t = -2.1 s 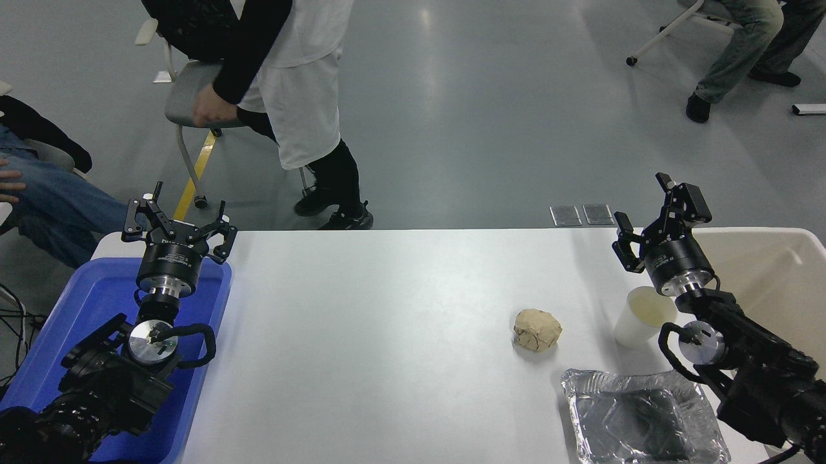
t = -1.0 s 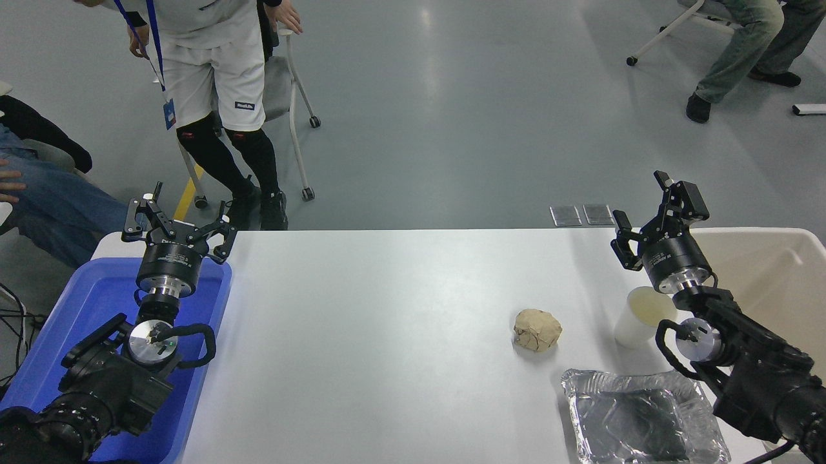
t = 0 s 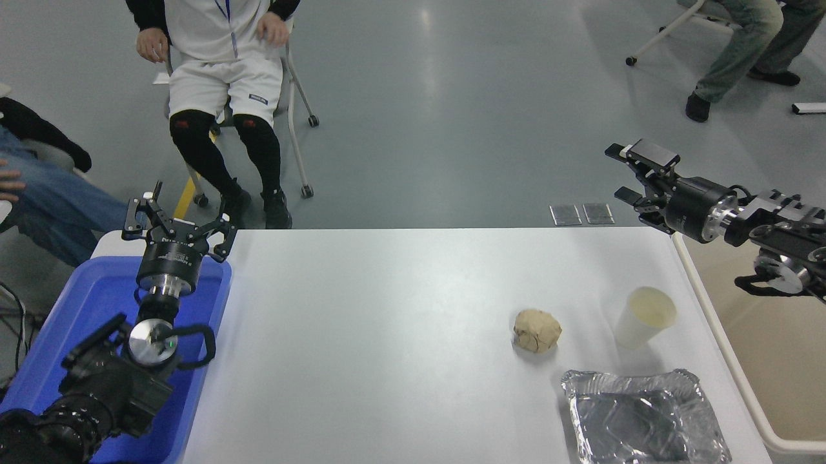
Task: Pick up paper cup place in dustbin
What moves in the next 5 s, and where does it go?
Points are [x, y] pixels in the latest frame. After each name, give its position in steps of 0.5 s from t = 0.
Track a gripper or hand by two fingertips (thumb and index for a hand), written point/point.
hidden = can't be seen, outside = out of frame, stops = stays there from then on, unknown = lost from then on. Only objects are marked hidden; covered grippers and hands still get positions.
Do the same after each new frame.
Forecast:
left hand of person in white: [164, 57]/[157, 62] [190, 44]/[201, 59] [199, 54]/[215, 69] [203, 58]/[221, 73] stops
right hand of person in white: [261, 36]/[270, 45] [198, 39]/[196, 52] [191, 51]/[191, 66] [194, 55]/[195, 69] stops
robot's right gripper: [610, 152]/[616, 192] [637, 179]/[671, 205] [643, 213]/[690, 228] [639, 248]/[696, 246] [652, 269]/[713, 258] [652, 271]/[712, 260] [634, 271]/[688, 267] [643, 291]/[695, 286] [649, 309]/[699, 301] [649, 310]/[699, 301] [649, 308]/[678, 305]

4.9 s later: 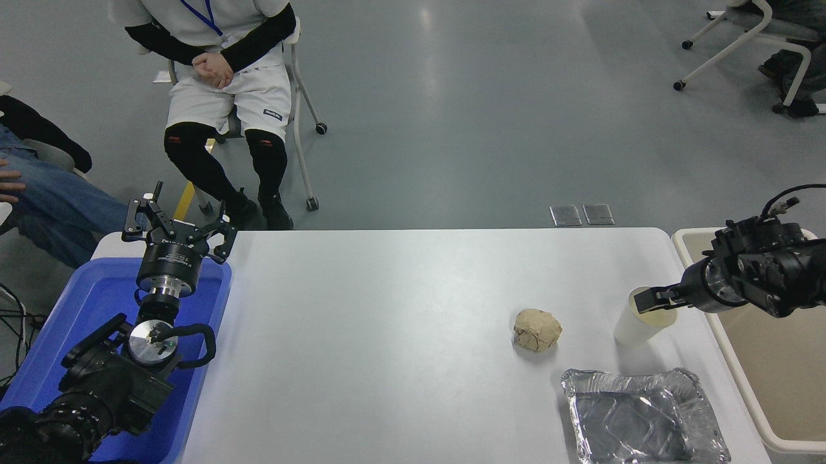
white paper cup: [644, 317] [644, 317] [652, 319] [643, 309] [641, 264] [657, 183] [681, 146] [753, 142] [822, 170] hidden hidden
robot's right gripper: [647, 308]/[683, 304] [663, 316]/[663, 316] [673, 319]/[673, 319] [665, 308]/[665, 308] [666, 253]/[666, 253] [685, 175]/[685, 175] [707, 129]/[707, 129] [796, 136]/[796, 136] outside outside outside

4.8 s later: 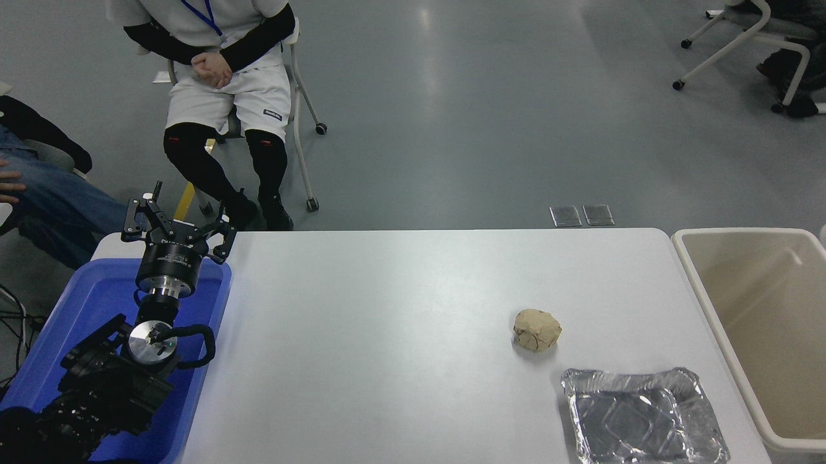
hand of person in jeans: [6, 161]/[21, 174] [6, 161]/[21, 174] [6, 161]/[21, 174] [6, 161]/[21, 174] [6, 161]/[21, 174] [6, 161]/[21, 174] [6, 161]/[21, 174] [6, 161]/[21, 174] [11, 161]/[27, 172] [27, 167]/[33, 179] [27, 166]/[27, 179]
robot's right gripper: outside outside outside outside outside outside outside [811, 298]/outside [756, 278]/[783, 301] [701, 272]/[755, 297] [670, 294]/[735, 296]

